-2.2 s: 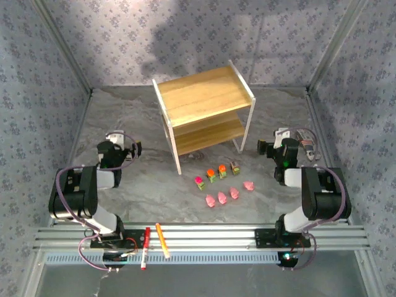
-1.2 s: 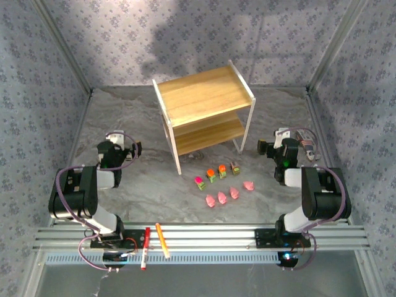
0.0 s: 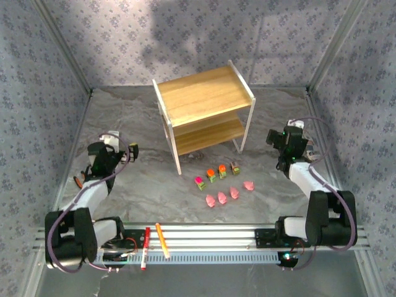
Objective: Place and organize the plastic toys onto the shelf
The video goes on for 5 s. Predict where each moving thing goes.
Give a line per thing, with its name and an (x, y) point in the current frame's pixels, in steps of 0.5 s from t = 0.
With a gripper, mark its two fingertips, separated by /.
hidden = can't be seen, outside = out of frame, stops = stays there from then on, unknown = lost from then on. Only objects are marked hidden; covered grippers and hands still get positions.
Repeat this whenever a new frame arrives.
robot's left gripper: (113, 143)/(134, 144) (121, 151)/(141, 154) (127, 156)/(145, 162) (134, 159)/(150, 167) (138, 162)/(154, 172) stops
robot's right gripper: (275, 132)/(296, 139) (280, 139)/(303, 150) (255, 153)/(280, 157) (239, 163)/(263, 162) (235, 172)/(255, 171) (240, 182)/(259, 182) (246, 187)/(262, 189) (239, 185)/(257, 187) (240, 183)/(254, 185) (239, 186)/(253, 188) (242, 186)/(258, 190)

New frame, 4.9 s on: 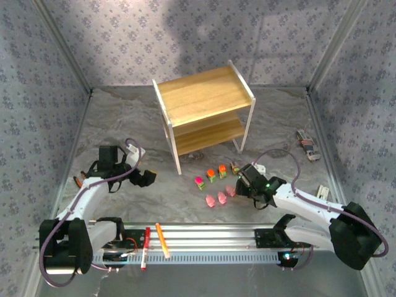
robot's right gripper: (241, 187)/(256, 190) (239, 182)/(255, 185) (238, 181)/(253, 184) (238, 184)/(252, 187) (239, 186)/(254, 188) (241, 186)/(252, 188) (242, 187)/(250, 188) (241, 188)/(251, 189) (243, 188)/(252, 188) (242, 187)/(251, 187) (241, 186)/(248, 186)

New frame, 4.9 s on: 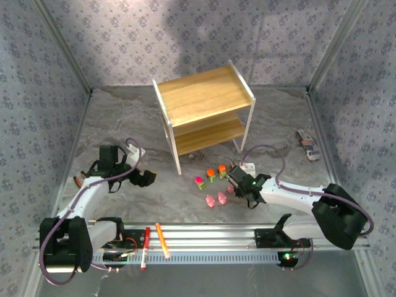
robot's right gripper: (241, 187)/(249, 187) (242, 184)/(249, 184) (234, 158)/(242, 159) (229, 143)/(236, 143) (228, 138)/(235, 138) (229, 135)/(236, 136) (229, 135)/(236, 135) stops

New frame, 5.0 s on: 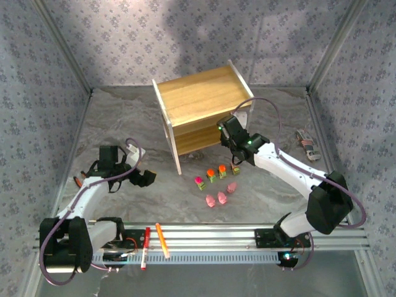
robot's left gripper: (141, 163)/(155, 174) (141, 163)/(155, 174) (141, 163)/(155, 174) (145, 166)/(159, 178) (156, 171)/(168, 186) (155, 170)/(168, 184) (159, 167)/(172, 183) (171, 169)/(183, 184) (177, 173)/(189, 189) (180, 175)/(191, 193) (180, 175)/(191, 193)
robot's right gripper: (228, 132)/(237, 133) (224, 134)/(237, 135) (228, 137)/(242, 139) (229, 163)/(244, 163) (228, 183)/(242, 183) (227, 186)/(240, 187) (224, 188)/(236, 189) (223, 188)/(235, 190) (224, 188)/(236, 191) (226, 185)/(238, 189) (226, 184)/(238, 188)

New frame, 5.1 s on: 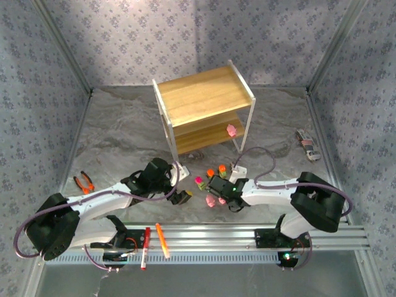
robot's right gripper: (226, 184)/(238, 188) (228, 185)/(238, 187) (227, 188)/(236, 190) (228, 188)/(235, 189) (231, 188)/(238, 189) (230, 180)/(236, 181) (222, 161)/(229, 161) (223, 149)/(230, 148) (223, 142)/(230, 141) (222, 138)/(228, 138) (221, 138)/(227, 137)

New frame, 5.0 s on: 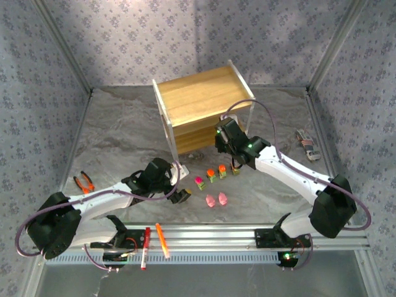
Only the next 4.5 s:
robot's right gripper: (221, 138)/(227, 137) (220, 137)/(226, 136) (219, 136)/(227, 135) (217, 134)/(226, 133) (216, 133)/(227, 132) (218, 136)/(229, 135) (218, 141)/(229, 140) (220, 152)/(234, 151) (224, 166)/(241, 164) (222, 179)/(240, 176)

